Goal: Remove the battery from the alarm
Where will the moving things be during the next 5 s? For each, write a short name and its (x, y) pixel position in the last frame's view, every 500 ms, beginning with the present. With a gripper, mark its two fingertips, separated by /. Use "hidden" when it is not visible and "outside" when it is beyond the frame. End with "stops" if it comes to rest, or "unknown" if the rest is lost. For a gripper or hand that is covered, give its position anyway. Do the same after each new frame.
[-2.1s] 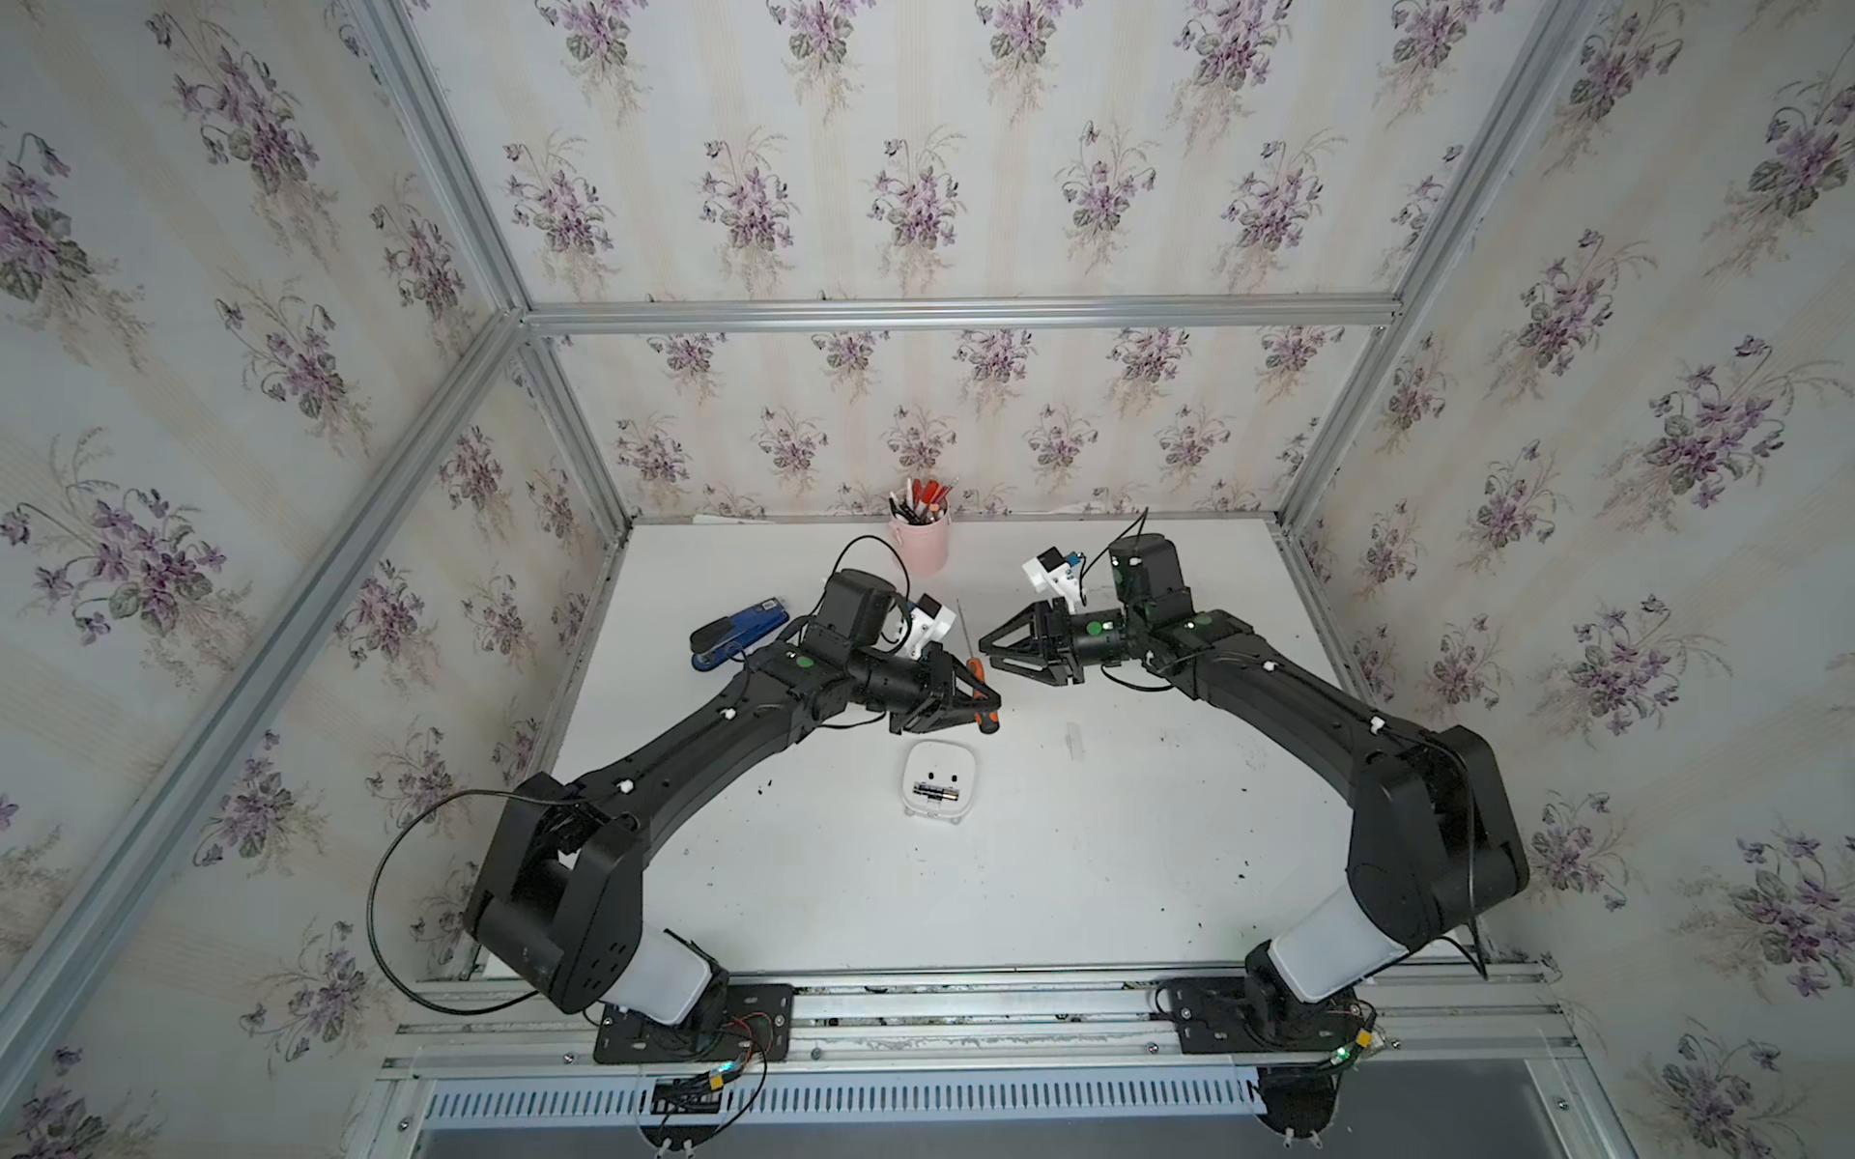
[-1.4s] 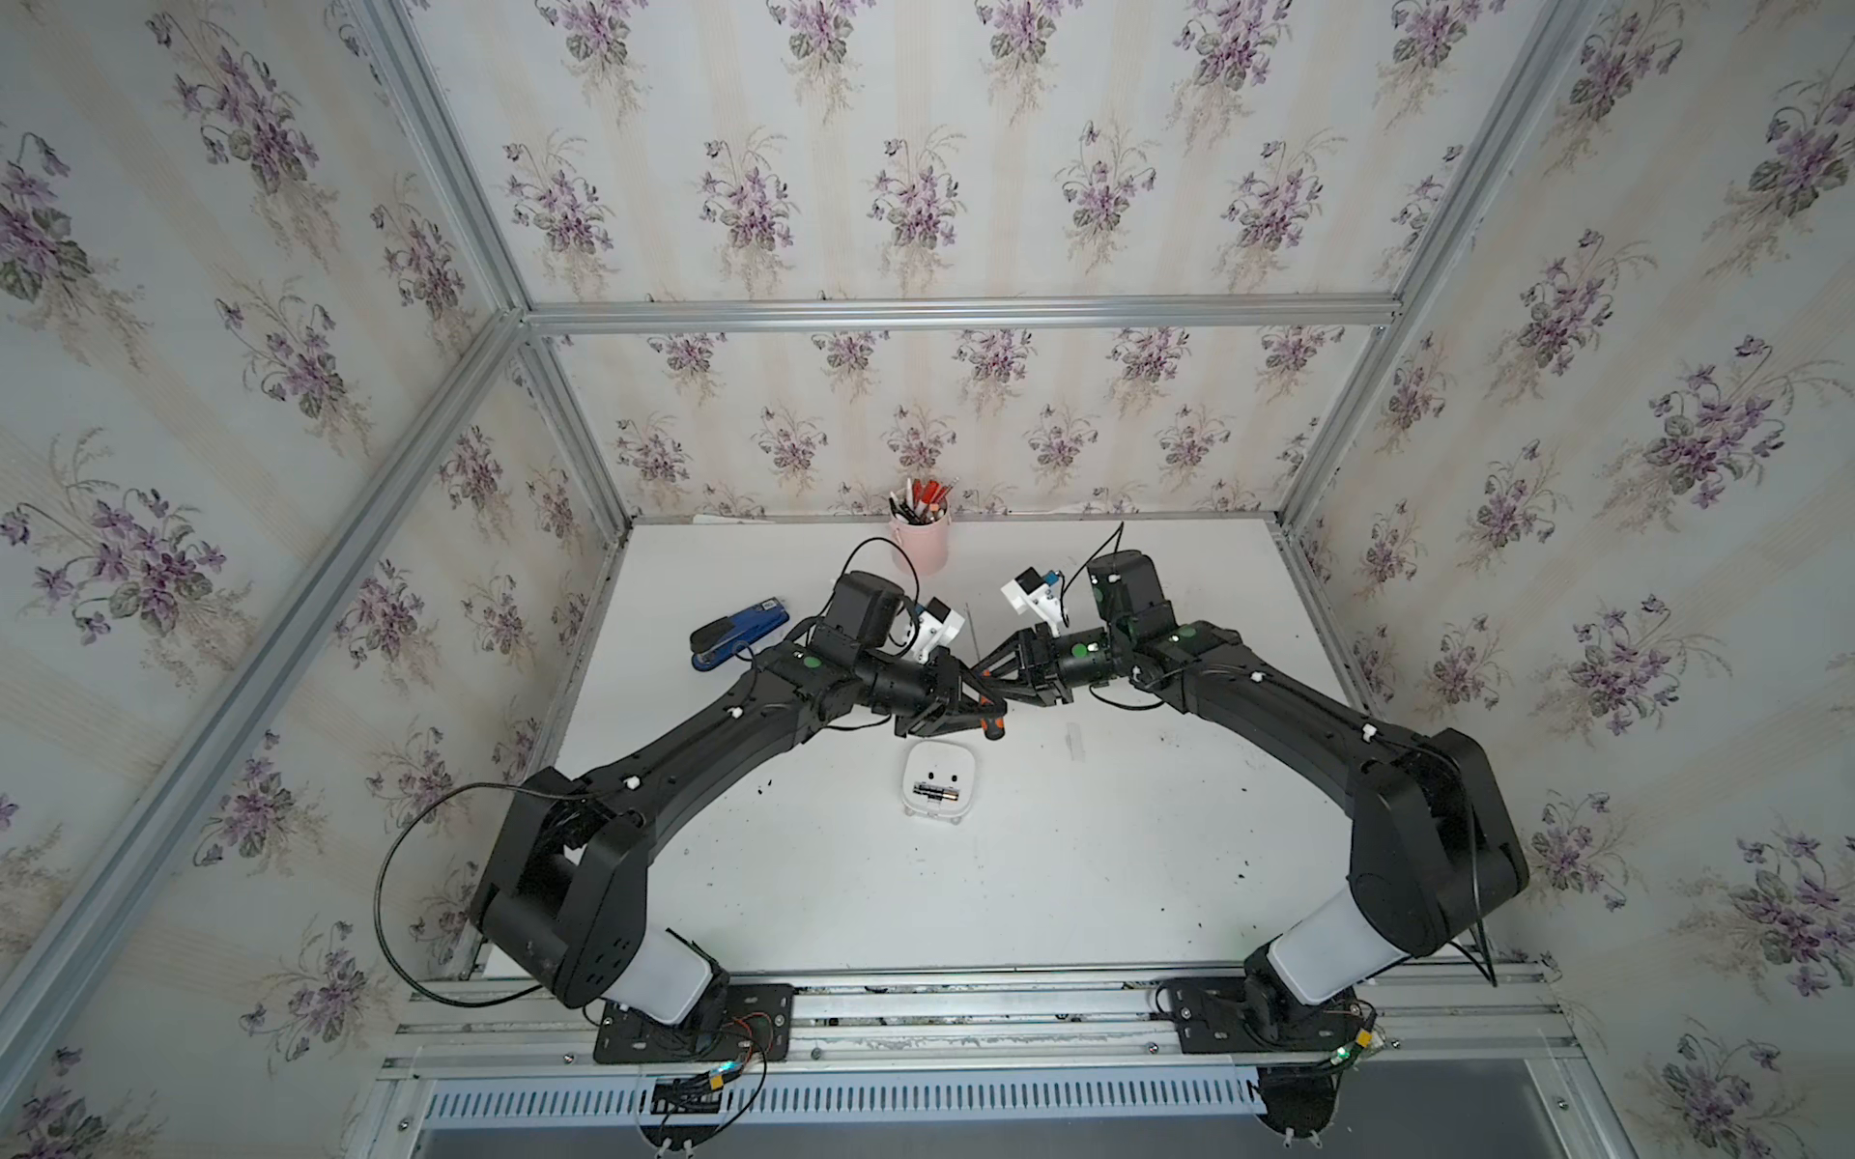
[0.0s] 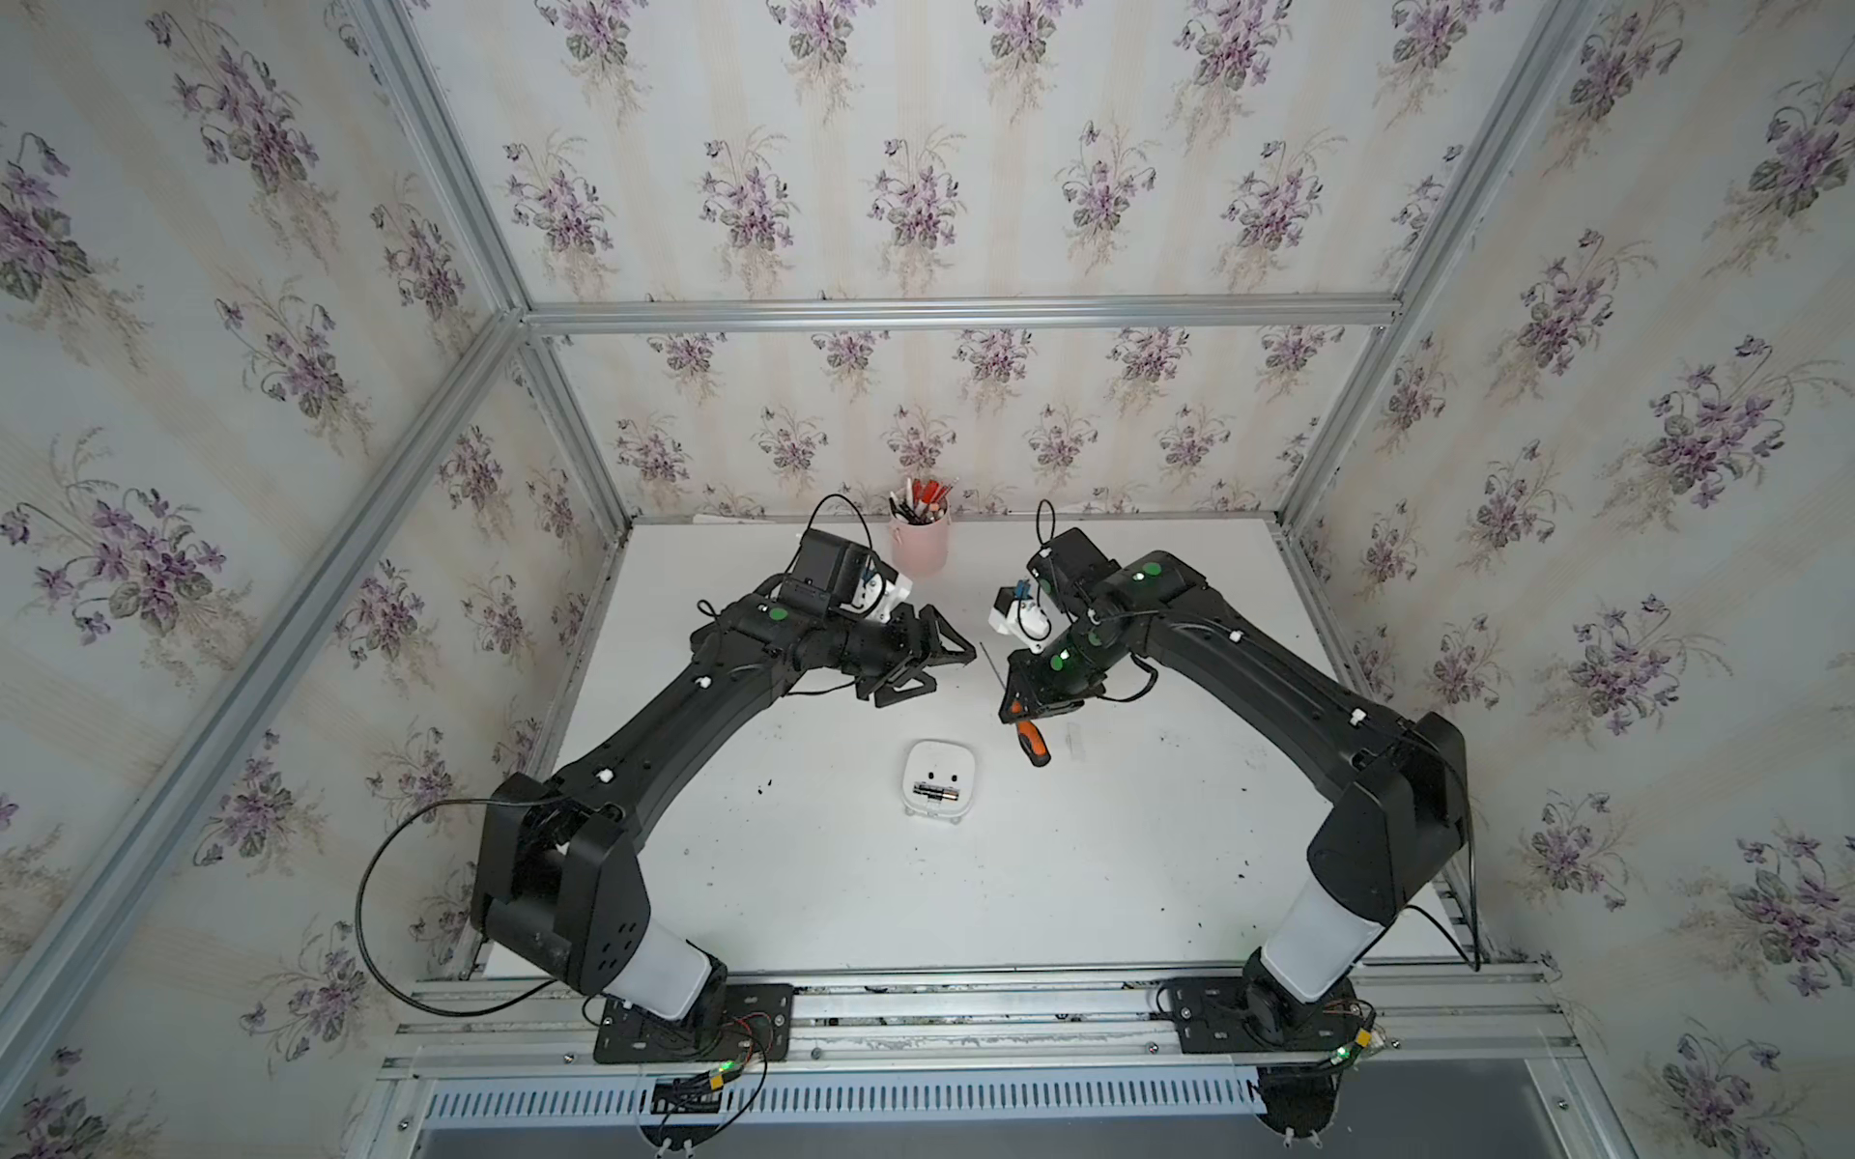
orange-handled screwdriver: (1020, 719) (1009, 736) (1009, 739) (1007, 747) (1002, 756) (998, 747) (988, 727) (977, 693) (970, 668) stops
robot's left gripper: (936, 681)/(973, 651) (951, 685)/(977, 665) (963, 681)/(979, 669) (980, 678)/(981, 677) (976, 684)/(977, 683) (956, 690)/(956, 689) (941, 677)/(942, 676) (918, 650)/(918, 649) stops
robot's right gripper: (1003, 718)/(1014, 716) (992, 733)/(1004, 730) (990, 739)/(1002, 737) (988, 746)/(999, 744) (978, 742)/(1002, 738) (977, 706)/(1016, 700) (971, 703)/(1017, 689) (986, 669)/(1033, 672) (972, 652)/(1012, 653) (967, 670)/(1001, 672) (969, 671)/(992, 671)

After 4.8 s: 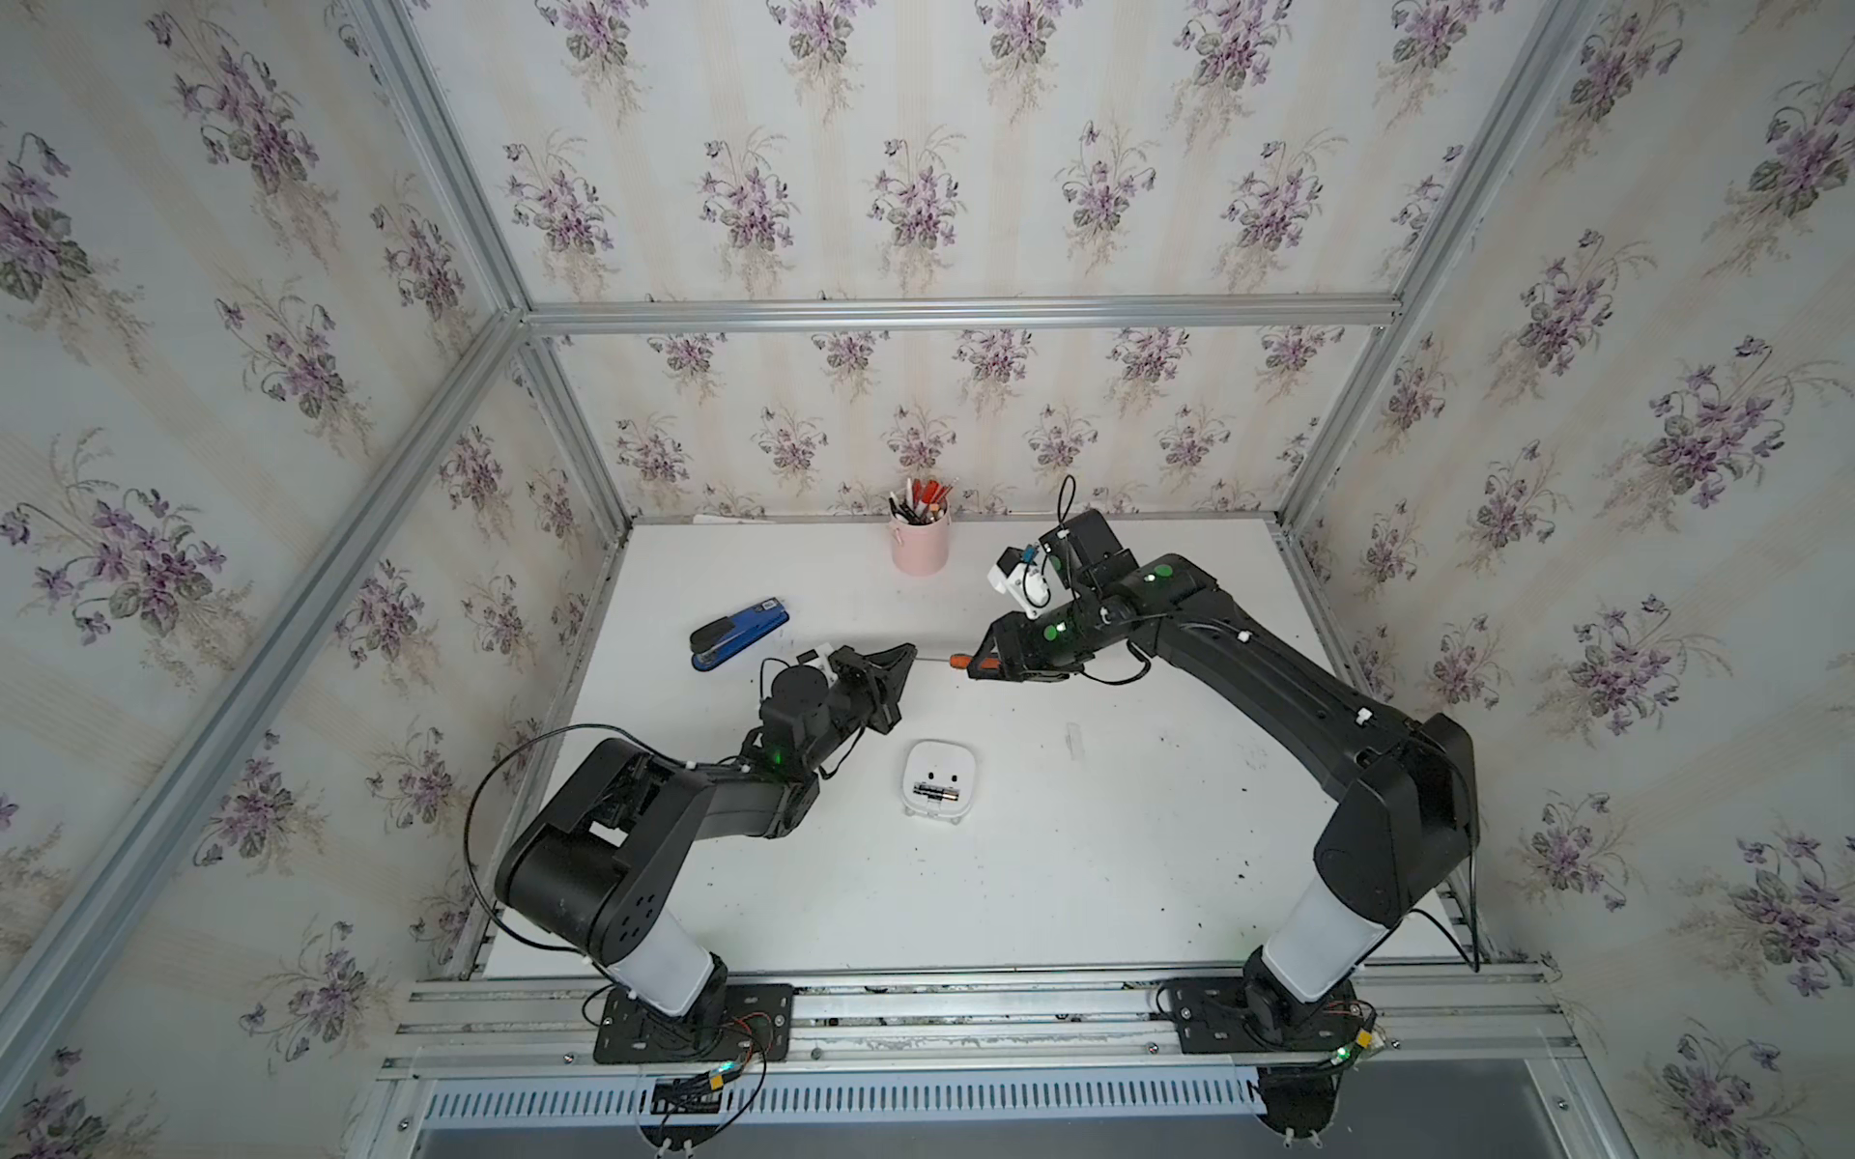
orange-handled screwdriver: (968, 664) (971, 665) (975, 666) (982, 676) (995, 699) (1002, 724) (1001, 753) (1000, 782) (999, 790) (993, 783) (988, 776)
robot's left gripper: (913, 648)/(913, 647) (915, 650)/(914, 649) (922, 649)/(922, 648) (932, 661)/(932, 660) (911, 709)/(912, 650) (876, 724)/(896, 685) (899, 748)/(900, 747) (914, 745)/(914, 745) (918, 751)/(919, 750) (915, 756)/(916, 755) (902, 747)/(922, 734)
robot's right gripper: (970, 672)/(996, 672) (972, 670)/(987, 670) (976, 675)/(991, 674) (987, 683)/(1002, 680) (1001, 704)/(1018, 697) (1006, 749)/(1023, 737) (1024, 793)/(1040, 779) (1014, 796)/(1030, 782) (1011, 801)/(1027, 787) (1004, 793)/(1020, 781) (1000, 786)/(1017, 773)

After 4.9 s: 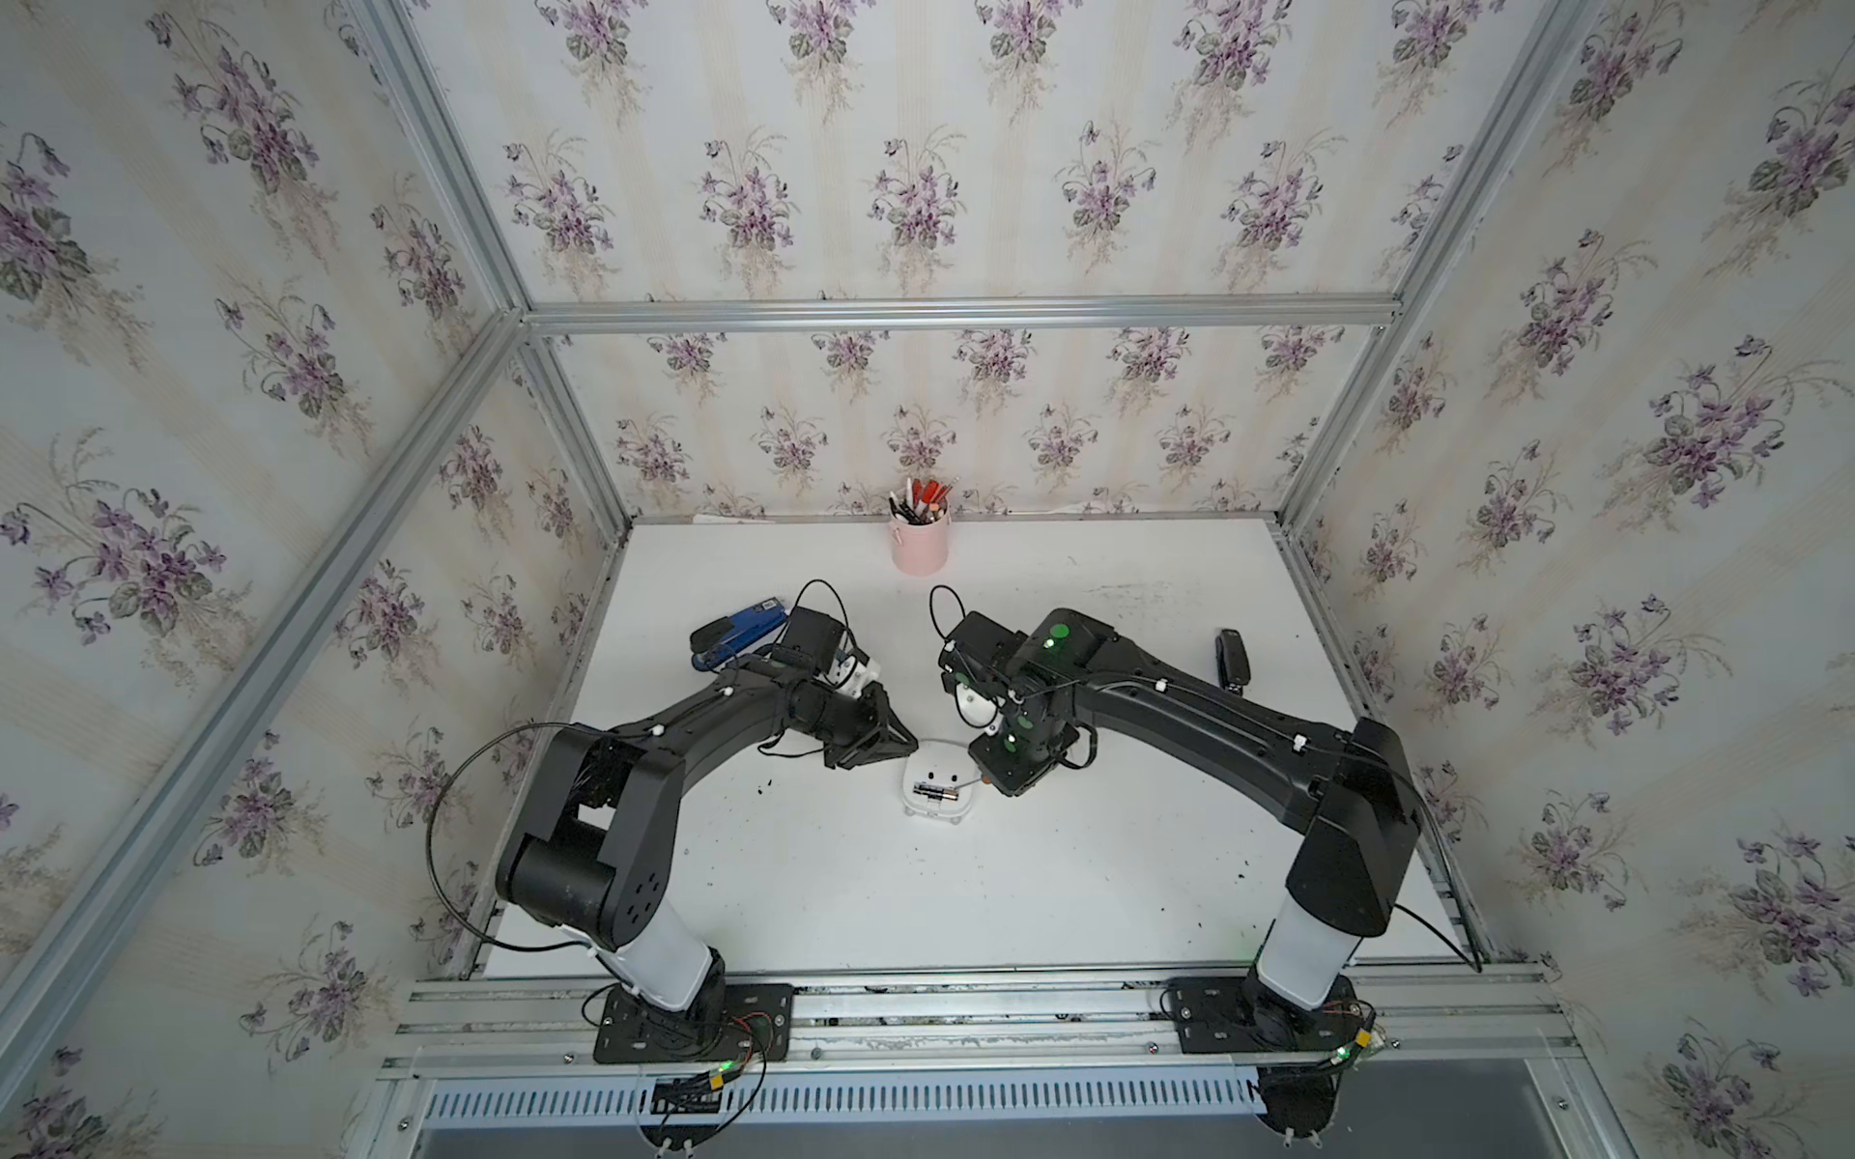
robot's left gripper: (909, 749)/(917, 744) (886, 771)/(927, 761) (875, 786)/(918, 780) (883, 781)/(924, 774) (894, 789)/(931, 782) (887, 792)/(931, 786) (876, 797)/(928, 793) stops

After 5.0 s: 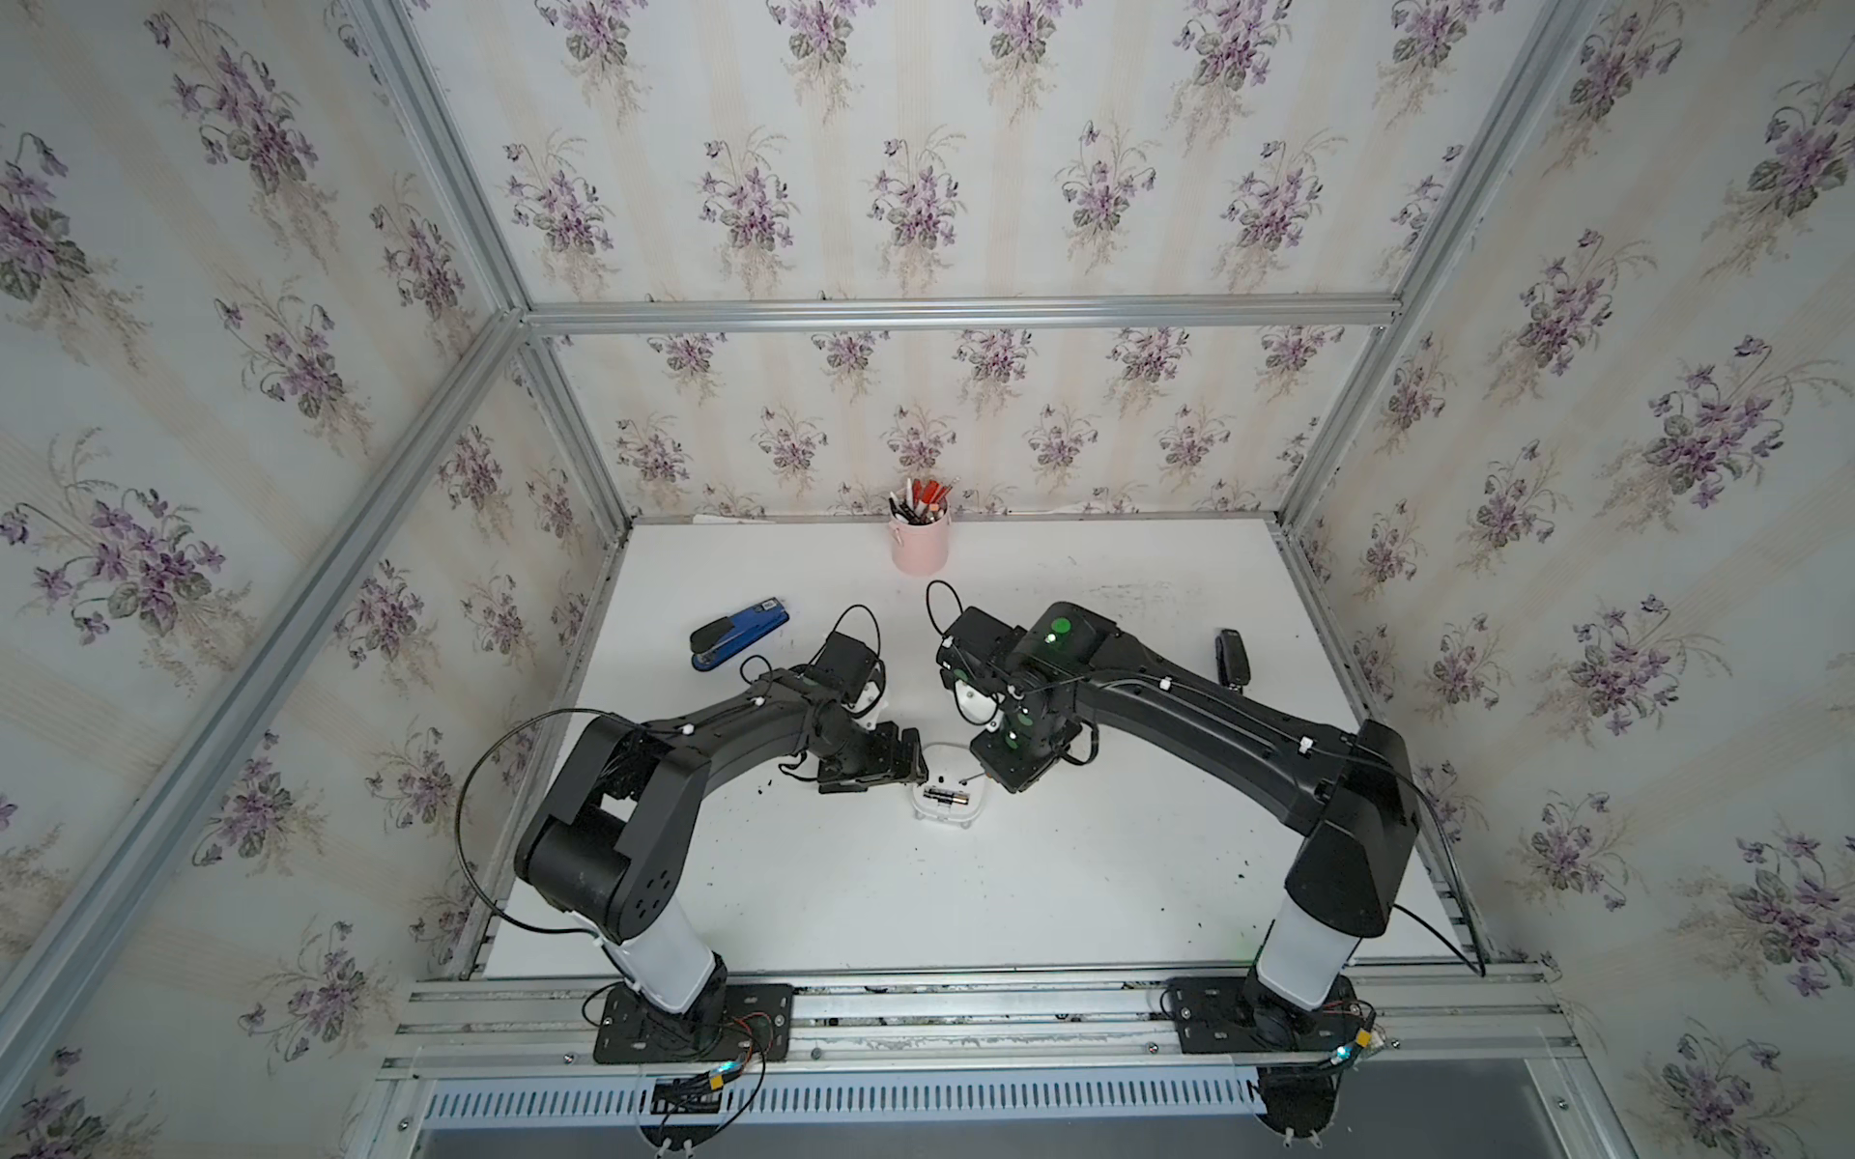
orange-handled screwdriver: (991, 774) (977, 788) (983, 771) (1023, 774) (1006, 788) (1003, 791) (999, 789) (994, 788) (994, 794) (991, 800) (999, 812)
robot's right gripper: (1005, 782)/(1021, 768) (991, 792)/(1005, 777) (1006, 759)/(1021, 744) (1045, 768)/(1059, 752) (1015, 791)/(1026, 772) (1022, 803)/(1032, 783) (1022, 792)/(1031, 772) (1011, 789)/(1021, 770) (1014, 799)/(1023, 779) (1016, 807)/(1024, 786) (1024, 828)/(1035, 810)

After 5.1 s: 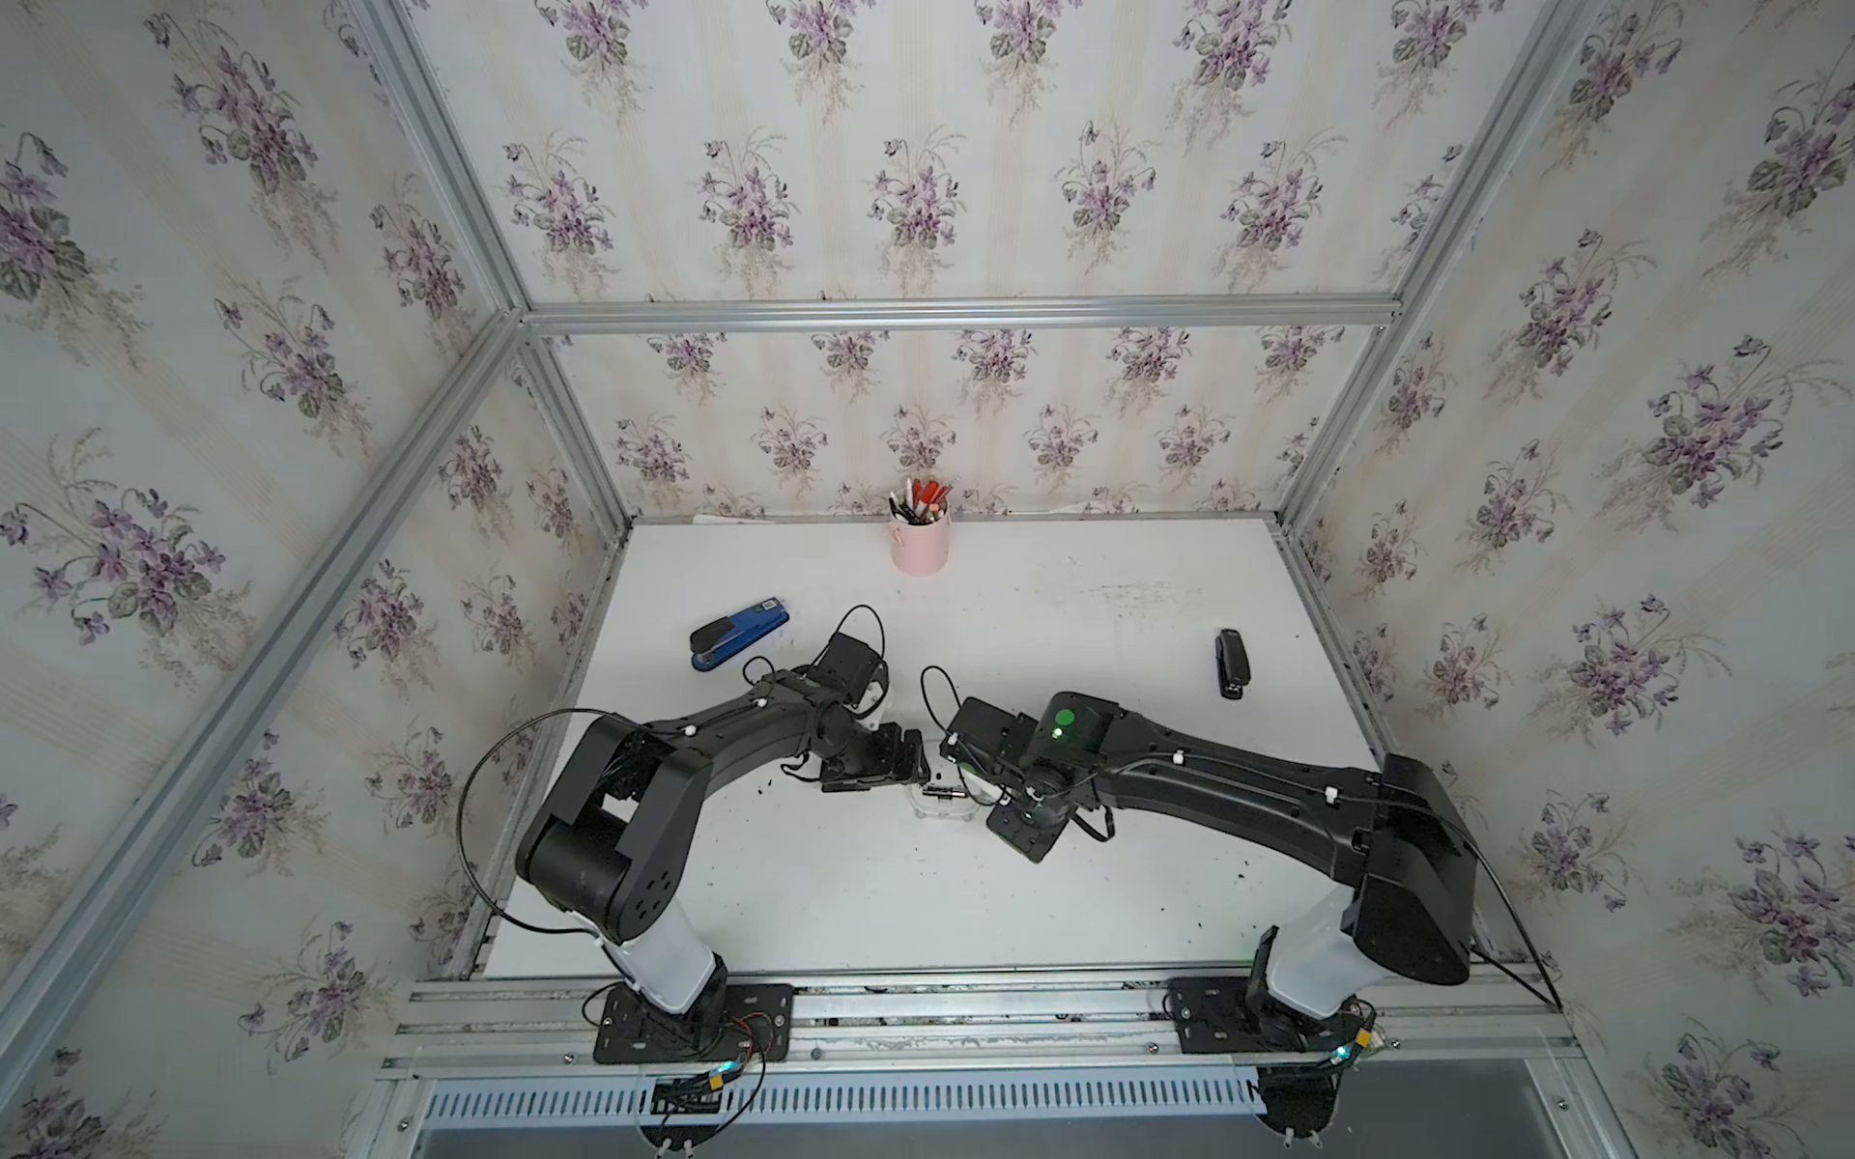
orange-handled screwdriver: (1000, 814) (1003, 817) (1005, 820) (1010, 822) (1013, 827) (1015, 829) (1017, 828) (1010, 810) (984, 750) (992, 764) (1000, 777)
robot's right gripper: (1023, 829)/(1035, 811) (1022, 836)/(1035, 820) (1022, 847)/(1035, 832) (1020, 851)/(1034, 837) (1020, 855)/(1033, 841) (1020, 857)/(1033, 844) (1018, 854)/(1031, 842) (1019, 841)/(1032, 830) (981, 760)/(993, 745) (1015, 795)/(1021, 776) (1031, 811)/(1035, 793)

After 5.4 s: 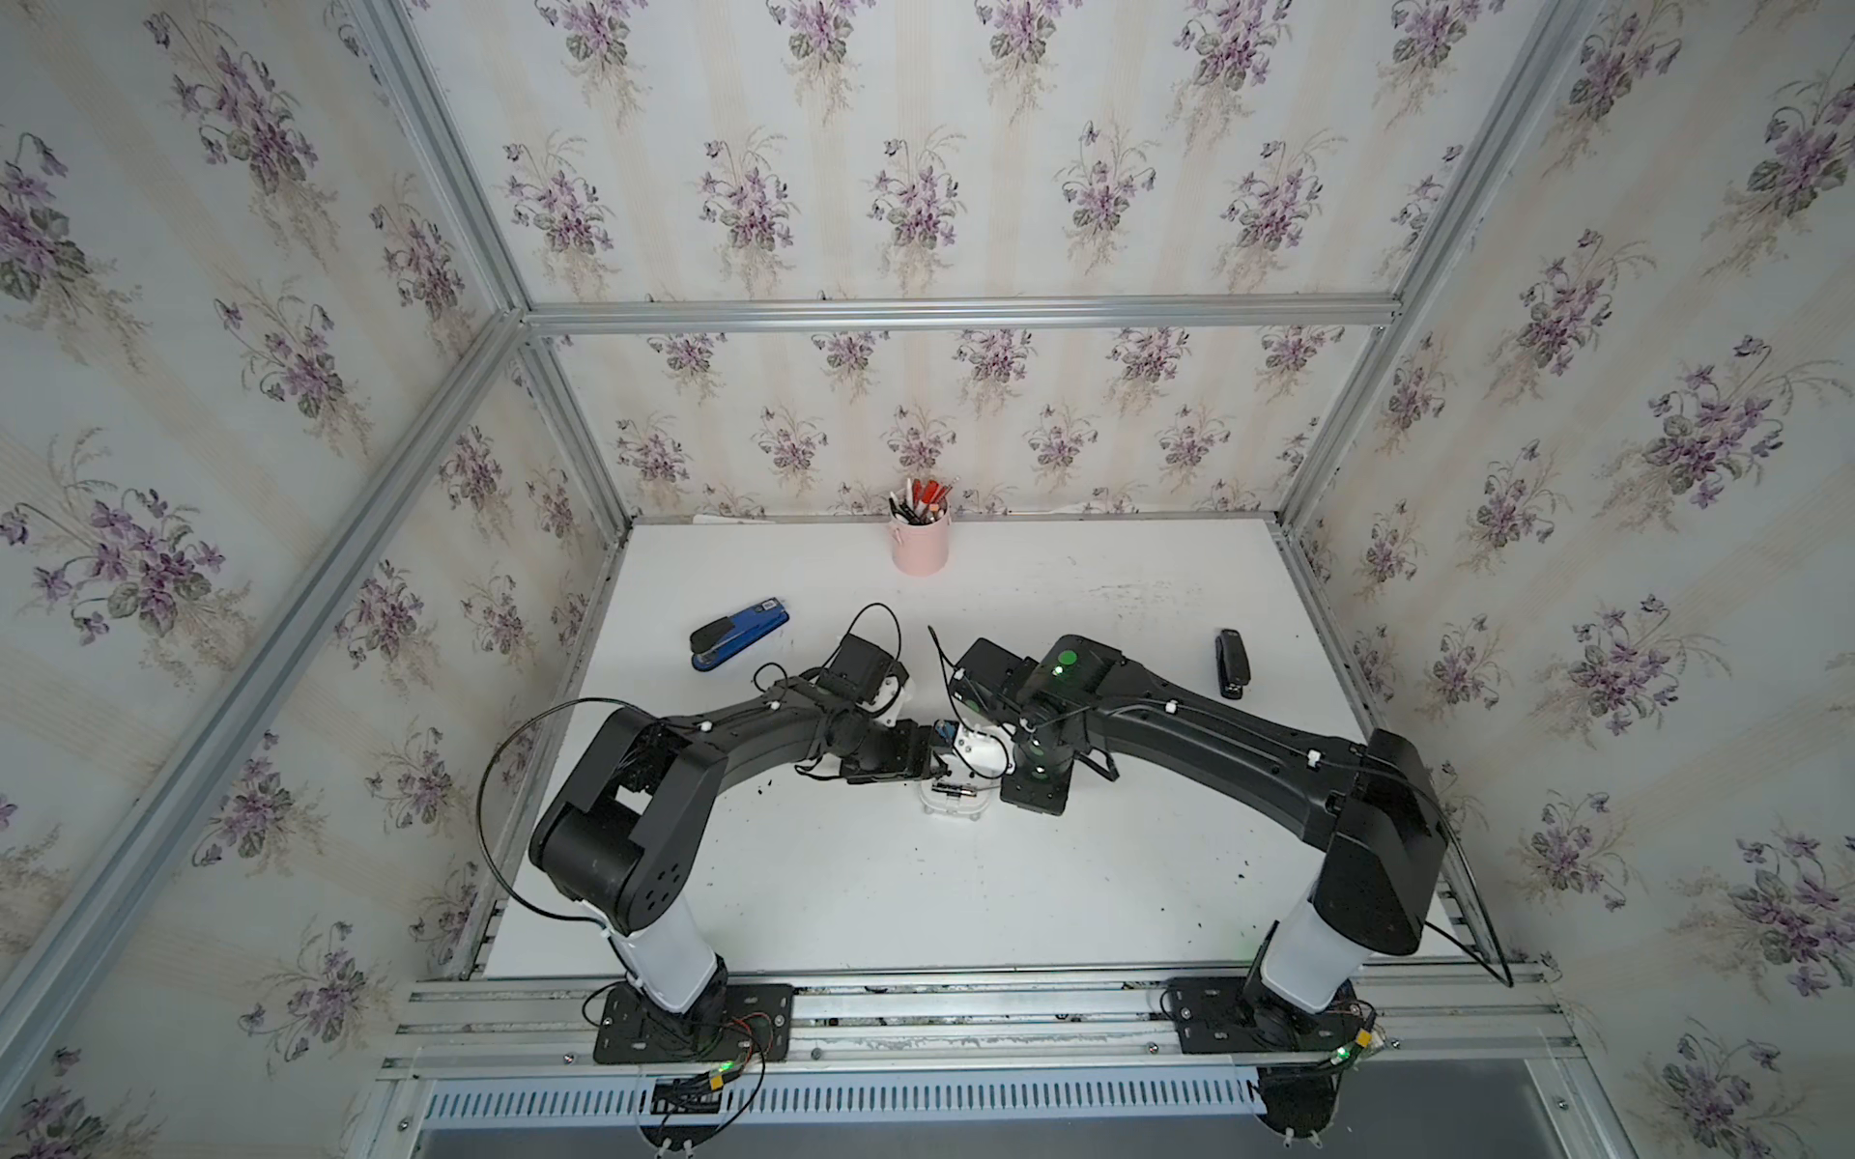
orange-handled screwdriver: (1006, 788) (1006, 785) (1003, 782) (1002, 785) (1001, 789) (1006, 800) (1017, 820) (1000, 826) (991, 803) stops
robot's right gripper: (1030, 797)/(1034, 778) (1032, 793)/(1035, 774) (1032, 795)/(1036, 777) (1021, 789)/(1024, 771) (1008, 789)/(1011, 772) (1020, 811)/(1025, 795) (1027, 844)/(1033, 831) (1008, 846)/(1014, 833) (1004, 825)/(1012, 812) (1005, 840)/(1016, 831) (997, 842)/(1009, 833)

